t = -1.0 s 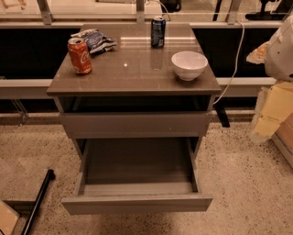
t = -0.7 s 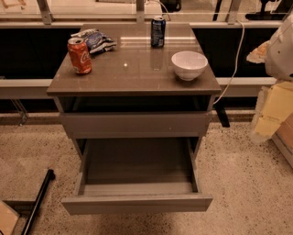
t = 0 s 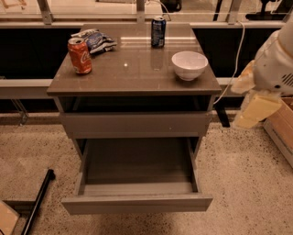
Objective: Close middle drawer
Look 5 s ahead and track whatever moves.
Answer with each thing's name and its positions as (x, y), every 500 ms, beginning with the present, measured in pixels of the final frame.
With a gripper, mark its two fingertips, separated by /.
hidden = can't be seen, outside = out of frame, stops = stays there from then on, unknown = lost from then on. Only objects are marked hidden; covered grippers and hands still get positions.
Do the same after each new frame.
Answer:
gray drawer: (138, 174) (138, 174) (138, 174) (138, 174) (138, 174) (138, 174) (138, 174) (138, 174) (138, 174) (138, 169) (138, 165)
robot gripper: (233, 90)/(236, 125) (223, 114)/(225, 120) (222, 114)/(224, 120) (202, 133)/(204, 138) (189, 147)/(191, 152) (180, 160)/(183, 164) (173, 178)/(175, 183) (172, 190)/(174, 196) (171, 203)/(174, 208) (170, 205)/(173, 210) (168, 204)/(171, 209)

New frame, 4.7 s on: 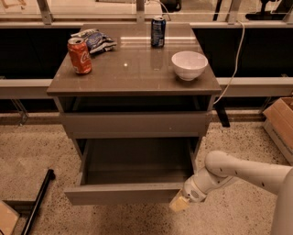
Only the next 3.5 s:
gray drawer: (138, 168) (138, 164) (138, 161) (138, 152) (137, 147) (136, 145) stops
robot gripper: (169, 205)/(173, 210) (167, 203)/(171, 208) (164, 195)/(167, 199) (160, 183)/(163, 187) (157, 172)/(160, 176) (155, 164)/(158, 168) (155, 163)/(158, 168) (158, 157)/(156, 175)

